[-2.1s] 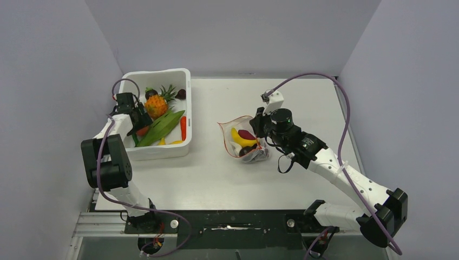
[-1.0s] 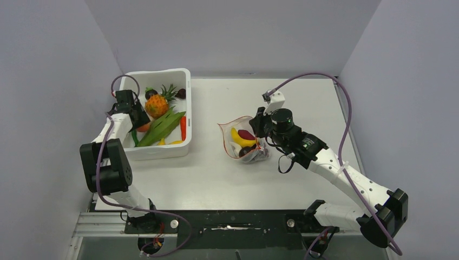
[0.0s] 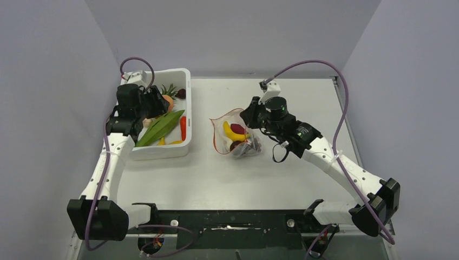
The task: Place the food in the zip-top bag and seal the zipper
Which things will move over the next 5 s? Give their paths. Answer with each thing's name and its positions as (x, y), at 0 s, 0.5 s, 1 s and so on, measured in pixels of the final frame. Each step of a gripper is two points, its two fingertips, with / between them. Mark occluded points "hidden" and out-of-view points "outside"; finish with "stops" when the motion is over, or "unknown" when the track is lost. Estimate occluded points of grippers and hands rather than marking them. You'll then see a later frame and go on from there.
orange-red peach: (165, 103) (185, 103) (208, 107) (220, 115) (224, 123) (228, 124) (228, 124) (228, 124) (229, 124) (232, 126) (232, 130)
robot's left gripper: (158, 106)/(168, 103) (178, 104)/(187, 103) (201, 108)/(208, 109) (212, 114)/(220, 116) (211, 121)/(220, 123) (206, 116)/(219, 118) (197, 119)/(210, 120) (209, 121)/(210, 121) (211, 119)/(212, 119) (209, 116)/(216, 115) (185, 109)/(201, 107)
robot's right gripper: (241, 114)/(243, 114) (238, 114)/(239, 114) (237, 113)/(239, 113) (238, 113)/(239, 113) (237, 113)/(239, 113) (238, 113)/(239, 113) (239, 113)/(241, 113) (238, 121)/(246, 121) (242, 130)/(243, 130) (246, 122)/(248, 122) (250, 127)/(251, 127)

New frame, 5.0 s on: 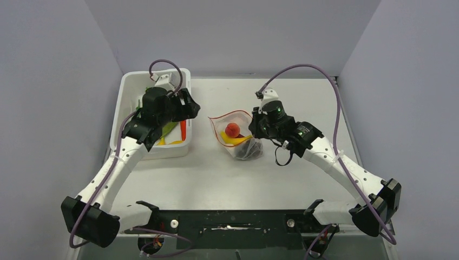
long green chili pepper: (136, 119) hidden (136, 126) (136, 126) (136, 126) (136, 126) (136, 125) (136, 123) (137, 119) (141, 107) (169, 93)
robot's left gripper: (183, 109)/(199, 106) (156, 111)/(171, 107) (138, 114)/(145, 112) (134, 117)/(141, 117) (133, 114)/(139, 114) (134, 115)/(141, 115) (135, 116)/(139, 116) (134, 110)/(138, 109) (133, 105)/(137, 103) (133, 95)/(137, 93) (171, 84)/(175, 85)
robot's right gripper: (250, 127)/(252, 127) (249, 130)/(250, 129) (250, 126)/(251, 126) (252, 126)/(253, 125) (252, 123)/(253, 122) (253, 121)/(255, 121) (253, 121)/(255, 121) (251, 122)/(253, 122) (248, 123)/(249, 122) (242, 122)/(244, 122) (241, 125)/(243, 125)

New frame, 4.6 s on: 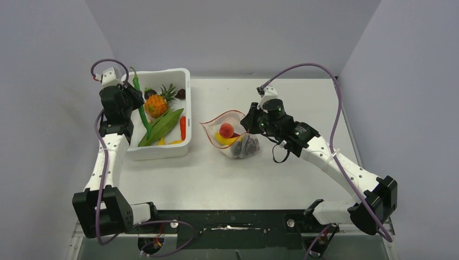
long green chili pepper: (141, 105) (175, 91) (197, 97) (218, 110) (223, 114) (224, 121) (228, 128) (238, 134) stops
robot's left gripper: (136, 93)/(140, 91) (175, 83)/(179, 84) (198, 89)/(200, 93) (225, 104)/(226, 109) (231, 107)/(231, 113) (227, 116)/(228, 121) (227, 122)/(227, 128) (216, 110)/(219, 122) (196, 103)/(205, 106) (204, 117)/(213, 116) (208, 116)/(216, 116)

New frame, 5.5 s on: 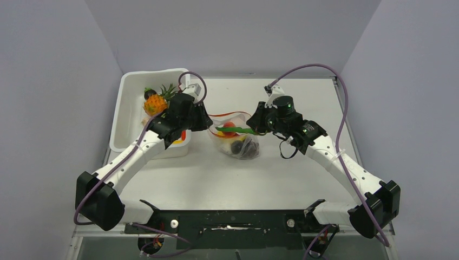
robot's right gripper: (248, 122)/(249, 122) (248, 122)/(252, 122) (251, 112)/(257, 111) (244, 125)/(249, 123) (244, 134)/(248, 131) (242, 137)/(247, 134) (240, 139)/(245, 135) (242, 137)/(243, 135) (240, 136)/(245, 132) (239, 142)/(244, 138) (240, 135)/(243, 132)

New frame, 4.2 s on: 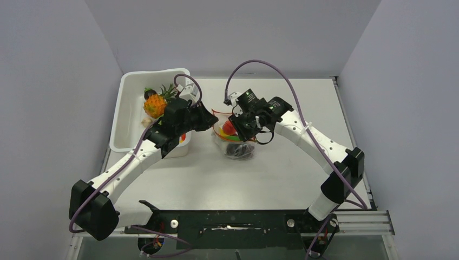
long green chili pepper: (237, 138) (236, 134) (234, 131) (233, 133) (231, 136) (231, 137) (231, 137) (232, 139) (234, 141) (235, 145) (236, 148)
robot's right gripper: (241, 139)/(246, 134) (240, 141)/(243, 138) (239, 131)/(243, 128) (236, 136)/(239, 134) (236, 130)/(247, 124) (253, 150)/(263, 140) (252, 149)/(260, 140) (251, 141)/(254, 138) (254, 135)/(256, 132) (258, 137)/(260, 134) (261, 138)/(263, 135)

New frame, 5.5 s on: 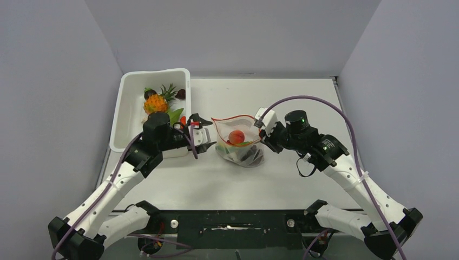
clear zip-top bag with red zipper: (239, 141) (241, 140) (243, 139) (242, 138) (236, 137) (230, 136) (228, 136) (229, 137) (230, 139) stops
orange-red peach: (237, 137) (238, 136) (239, 136) (237, 134) (230, 133) (223, 131) (221, 131) (223, 134) (224, 136) stops
long green chili pepper: (237, 151) (237, 149) (238, 147) (237, 146) (232, 145) (227, 144) (226, 144) (227, 145) stops
yellow banana: (237, 144) (236, 144) (234, 144) (232, 143) (227, 141) (222, 139) (221, 139) (224, 141) (226, 144) stops
robot's left gripper: (212, 123)/(216, 140) (208, 117)/(211, 133) (215, 118)/(215, 122) (210, 116)/(210, 118) (208, 118)/(209, 120) (207, 117)/(208, 119) (207, 118)/(208, 120) (204, 115)/(209, 125) (231, 125)/(233, 139) (245, 129)/(245, 142) (248, 133)/(248, 142)
robot's right gripper: (261, 140)/(263, 137) (262, 142)/(263, 139) (263, 142)/(265, 139) (267, 136)/(272, 129) (261, 146)/(269, 135) (254, 144)/(258, 137) (255, 140)/(256, 138) (257, 136)/(258, 135) (255, 138)/(255, 136) (251, 142)/(251, 140) (250, 142)/(251, 141)

